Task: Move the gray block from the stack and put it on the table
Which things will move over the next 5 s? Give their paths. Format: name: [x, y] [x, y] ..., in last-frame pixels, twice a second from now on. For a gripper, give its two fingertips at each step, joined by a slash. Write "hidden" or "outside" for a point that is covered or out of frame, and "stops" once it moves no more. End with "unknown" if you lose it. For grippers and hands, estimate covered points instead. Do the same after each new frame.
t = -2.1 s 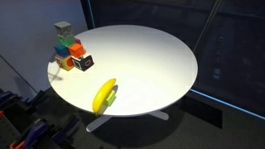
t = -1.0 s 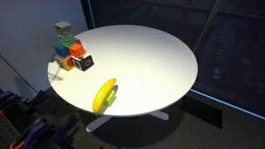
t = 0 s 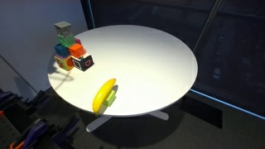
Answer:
gray block: [64, 29] [64, 29] [64, 29] [64, 29] [64, 29] [64, 29] [64, 29] [64, 29] [64, 30] [64, 29] [60, 16]
gripper: outside outside outside [53, 2]/outside [59, 9]/[45, 7] [66, 17]/[53, 14] [68, 23]/[56, 19] [69, 26]/[56, 23] [69, 30]/[59, 27] [68, 29]/[61, 27] [63, 16]/[56, 14]

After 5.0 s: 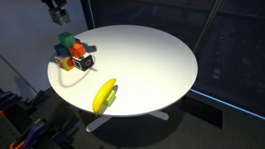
gray block: [60, 16] [68, 11] [77, 17] [86, 21] [89, 25] [92, 28] [93, 31] [94, 32] [98, 36] [104, 41] [107, 46]
gripper: [63, 16]/[56, 14] [72, 9]/[64, 8] [81, 15]/[74, 14] [89, 21]/[82, 20] [94, 25]/[87, 23] [96, 30]/[89, 28] [96, 30]/[89, 28] [97, 32]/[90, 29] [101, 36]/[94, 33] [108, 41]/[101, 39] [111, 46]/[103, 45]

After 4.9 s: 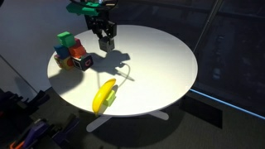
gray block: [107, 44] [107, 51] [108, 55] [109, 59] [110, 63] [111, 67] stops
gripper: [111, 45]/[103, 43] [111, 51]/[103, 49] [113, 55]/[105, 53] [115, 59]/[107, 57] [116, 62]/[109, 60] [119, 63]/[108, 60] [121, 61]/[108, 58] [122, 53]/[109, 50] [118, 48]/[104, 45] [110, 47]/[95, 44] [97, 43]/[81, 39]

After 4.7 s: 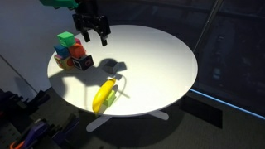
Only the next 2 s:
gripper: [104, 46]/[89, 42] [90, 38]/[75, 34] [79, 34]/[63, 29] [68, 34]/[53, 29] [63, 32]/[49, 27]

